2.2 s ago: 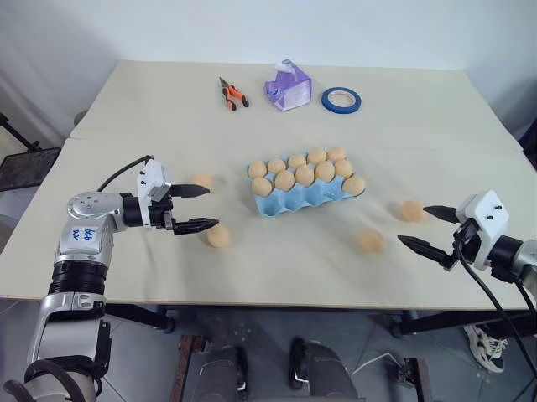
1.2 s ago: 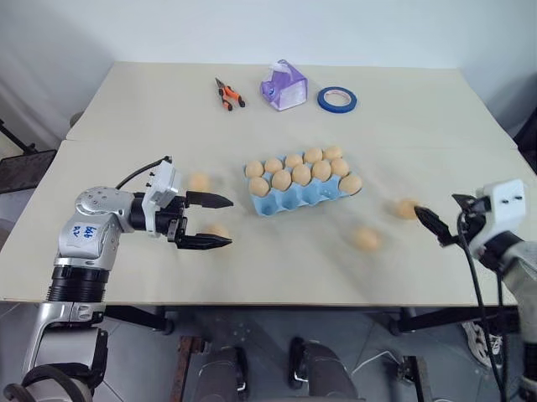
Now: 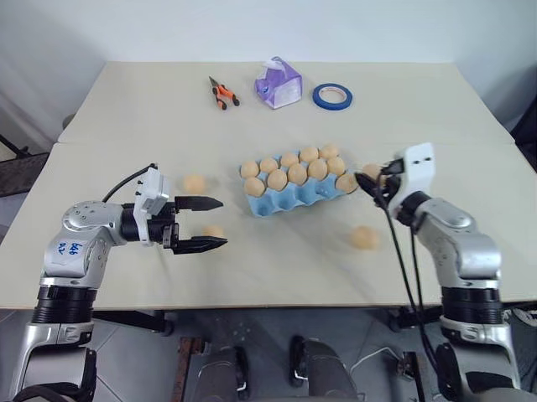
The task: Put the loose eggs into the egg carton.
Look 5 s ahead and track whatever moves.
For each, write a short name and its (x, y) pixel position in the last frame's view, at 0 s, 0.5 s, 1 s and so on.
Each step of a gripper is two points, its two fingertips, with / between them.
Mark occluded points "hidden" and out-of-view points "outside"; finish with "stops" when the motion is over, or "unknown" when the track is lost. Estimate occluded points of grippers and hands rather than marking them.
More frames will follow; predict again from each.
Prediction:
brown egg: (372, 174) (335, 182) (333, 186) (333, 186) (332, 186) (334, 186) (331, 185) (329, 185) (327, 184) (326, 184) (332, 185)
brown egg: (364, 238) (367, 239) (371, 240) (371, 238) (370, 238) (372, 237) (365, 222) (329, 203) (307, 192) (306, 192) (312, 192)
left gripper: (224, 204)/(228, 241) (216, 200)/(223, 236) (212, 197)/(220, 231) (206, 196)/(214, 228) (202, 198)/(210, 229) (202, 200)/(209, 232) (199, 200)/(208, 231) (194, 202)/(206, 233) (174, 209)/(192, 236) (130, 225)/(161, 243) (145, 230)/(177, 249)
right gripper: (380, 169)/(354, 173) (344, 163)/(315, 175) (377, 187)/(349, 205) (403, 212)/(374, 234) (399, 225)/(372, 248) (376, 225)/(355, 239) (368, 211)/(352, 220) (336, 184)/(315, 200) (326, 174)/(305, 197) (348, 190)/(335, 220) (353, 189)/(340, 220)

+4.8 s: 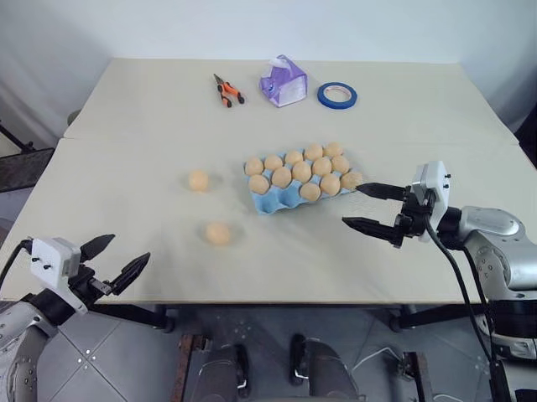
brown egg: (217, 234) (222, 234) (215, 228) (222, 199) (211, 203) (209, 206) (209, 207) (210, 208) (238, 199) (273, 186) (293, 193)
left gripper: (116, 235)/(150, 253) (188, 221)/(218, 242) (204, 224)/(227, 236) (227, 216)/(242, 216) (218, 204)/(242, 215) (205, 198)/(236, 213) (204, 198)/(235, 210) (202, 199)/(233, 208) (230, 191)/(257, 198) (264, 180)/(290, 186) (291, 169)/(319, 189)
right gripper: (355, 188)/(341, 219) (351, 191)/(337, 223) (347, 192)/(333, 223) (348, 192)/(333, 223) (349, 194)/(333, 224) (349, 195)/(333, 225) (349, 196)/(334, 225) (349, 198)/(334, 226) (358, 199)/(343, 229) (370, 201)/(354, 232) (379, 210)/(359, 240)

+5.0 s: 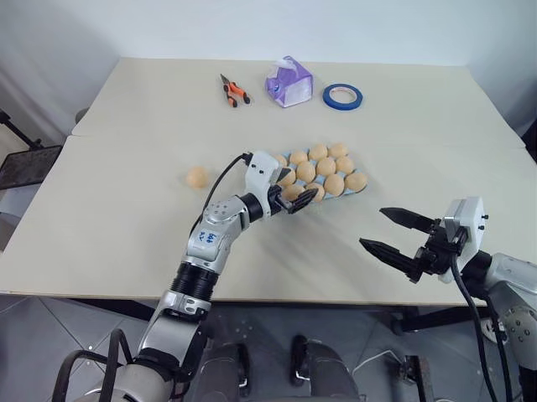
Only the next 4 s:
brown egg: (334, 185) (334, 185) (333, 185) (333, 185) (329, 184) (331, 184) (328, 183) (327, 183) (322, 182)
brown egg: (314, 192) (314, 192) (313, 192) (313, 192) (309, 191) (312, 191) (309, 190) (308, 189) (303, 188)
brown egg: (293, 193) (293, 194) (291, 195) (291, 195) (288, 194) (290, 194) (287, 193) (286, 192) (282, 192)
brown egg: (197, 177) (197, 177) (195, 177) (195, 178) (194, 180) (214, 162) (262, 188) (263, 199) (258, 199)
left gripper: (291, 169)/(319, 189) (240, 194)/(263, 218) (198, 190)/(220, 212) (178, 157)/(203, 173) (188, 172)/(211, 181) (210, 153)/(232, 166) (265, 177)/(278, 199) (270, 171)/(279, 200) (203, 177)/(217, 205)
right gripper: (379, 210)/(359, 240) (377, 196)/(358, 227) (373, 192)/(355, 222) (368, 192)/(350, 221) (368, 196)/(350, 225) (373, 197)/(353, 225) (378, 204)/(357, 233) (382, 198)/(360, 225) (358, 184)/(346, 214)

